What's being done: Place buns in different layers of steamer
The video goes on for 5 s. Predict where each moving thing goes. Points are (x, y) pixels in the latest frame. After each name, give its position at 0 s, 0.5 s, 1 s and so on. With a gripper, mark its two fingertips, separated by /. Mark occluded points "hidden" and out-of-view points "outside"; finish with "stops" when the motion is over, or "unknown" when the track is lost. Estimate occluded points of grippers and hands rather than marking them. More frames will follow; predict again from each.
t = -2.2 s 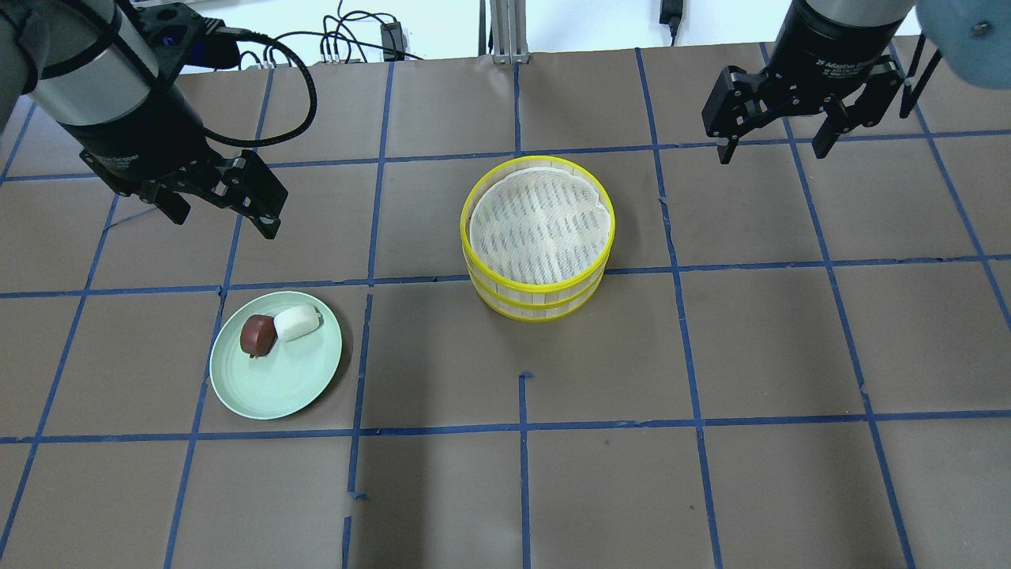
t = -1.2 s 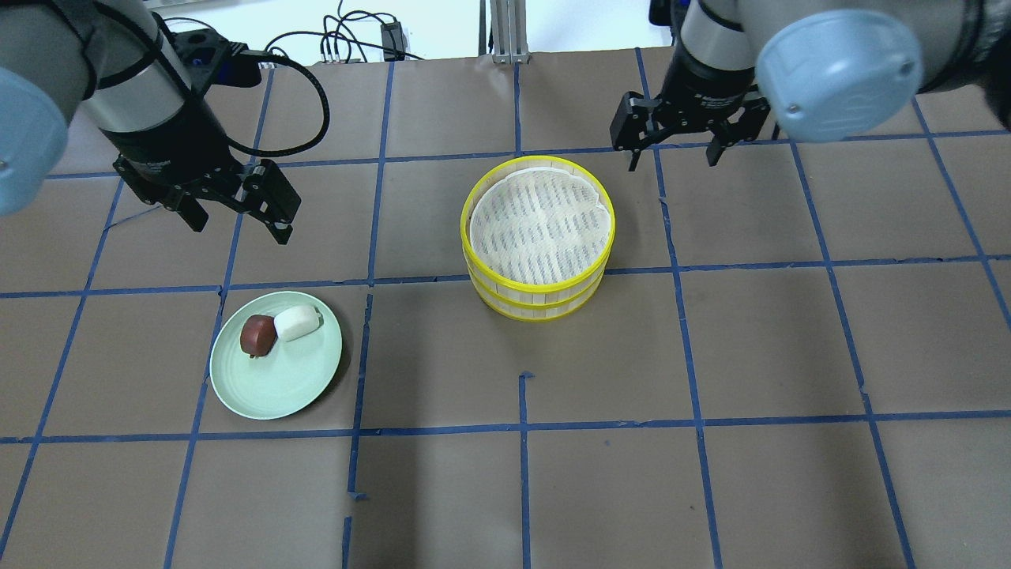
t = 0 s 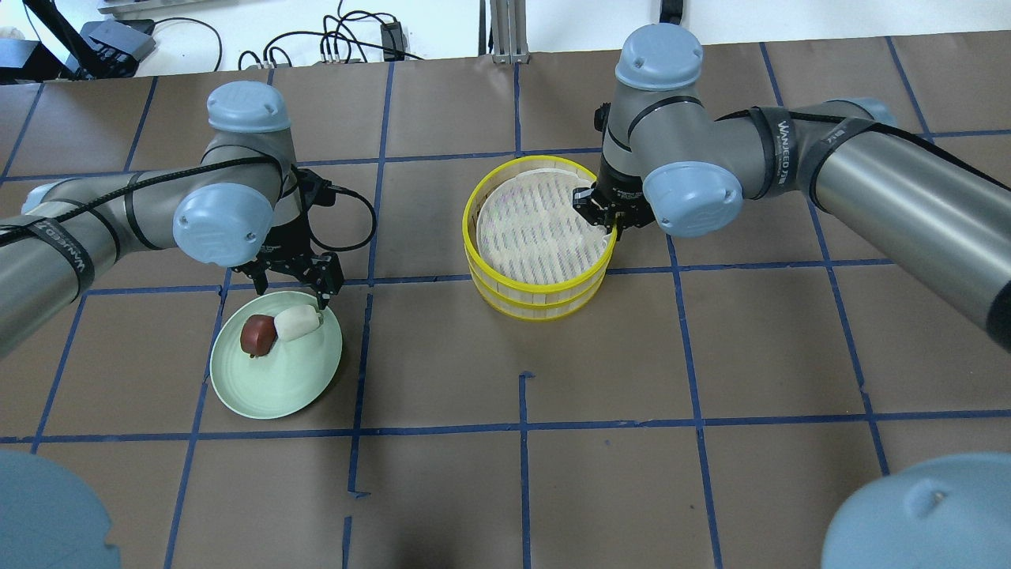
yellow-rimmed steamer layer with cloth liner: (540, 231) (583, 217) (702, 210) (756, 231) (762, 237) (762, 236) (738, 225) (699, 211) (597, 207) (538, 223) (539, 226)
white bun: (297, 322) (297, 322) (299, 315) (309, 257) (395, 219) hidden hidden (569, 232) hidden hidden hidden
robot's left gripper: (265, 296)/(321, 309) (273, 323)/(325, 336) (286, 325)/(313, 330) (297, 259)/(303, 260) (406, 212)/(412, 212) (502, 202)/(506, 202) (510, 213)/(550, 208) (410, 220)/(471, 223) (297, 307)/(357, 312) (256, 339)/(315, 347) (245, 317)/(301, 329)
robot's right gripper: (610, 234)/(616, 234) (634, 219)/(640, 219) (774, 194)/(780, 194) (820, 216)/(825, 215) (827, 221)/(832, 220) (826, 221)/(832, 220) (820, 217)/(826, 217) (774, 203)/(780, 203) (664, 212)/(670, 213) (611, 235)/(616, 236) (612, 237)/(618, 239)

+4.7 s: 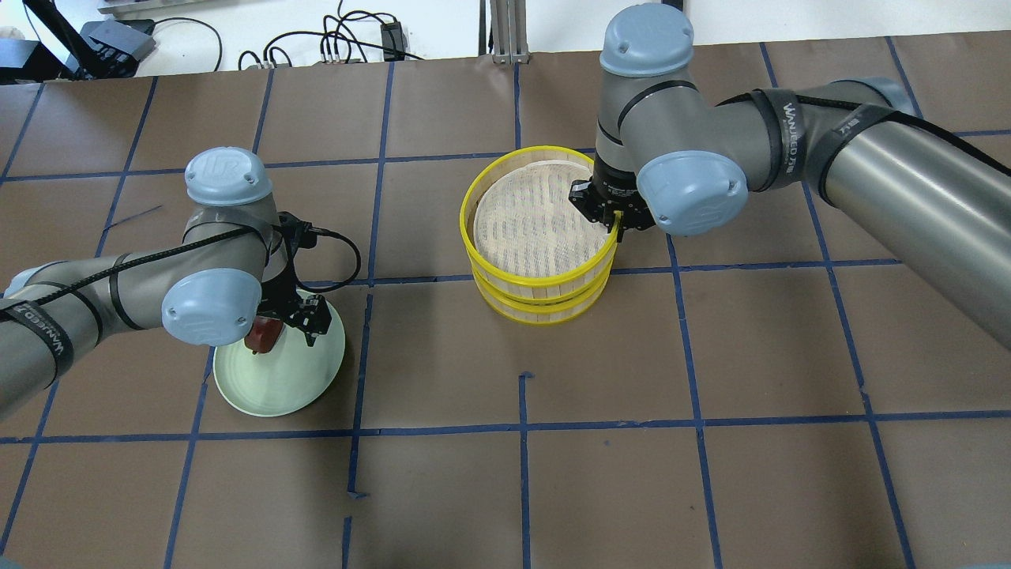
dark brown bun: (264, 332) (263, 332) (261, 331) (262, 323) (289, 280) (389, 224) (438, 217) (488, 210) (514, 206) stops
robot's left gripper: (251, 332)/(309, 341) (243, 316)/(299, 329) (239, 324)/(281, 334) (255, 318)/(265, 321) (282, 267)/(289, 268) (379, 218)/(384, 218) (481, 187)/(486, 185) (502, 185)/(532, 169) (474, 181)/(532, 159) (392, 183)/(455, 172) (227, 203)/(304, 206)
robot's right gripper: (612, 234)/(618, 235) (611, 241)/(616, 242) (610, 242)/(617, 244) (604, 227)/(643, 235) (695, 156)/(773, 161) (715, 159)/(807, 156) (694, 180)/(782, 172) (693, 178)/(779, 170) (693, 178)/(779, 169) (686, 169)/(773, 161) (688, 163)/(774, 157)

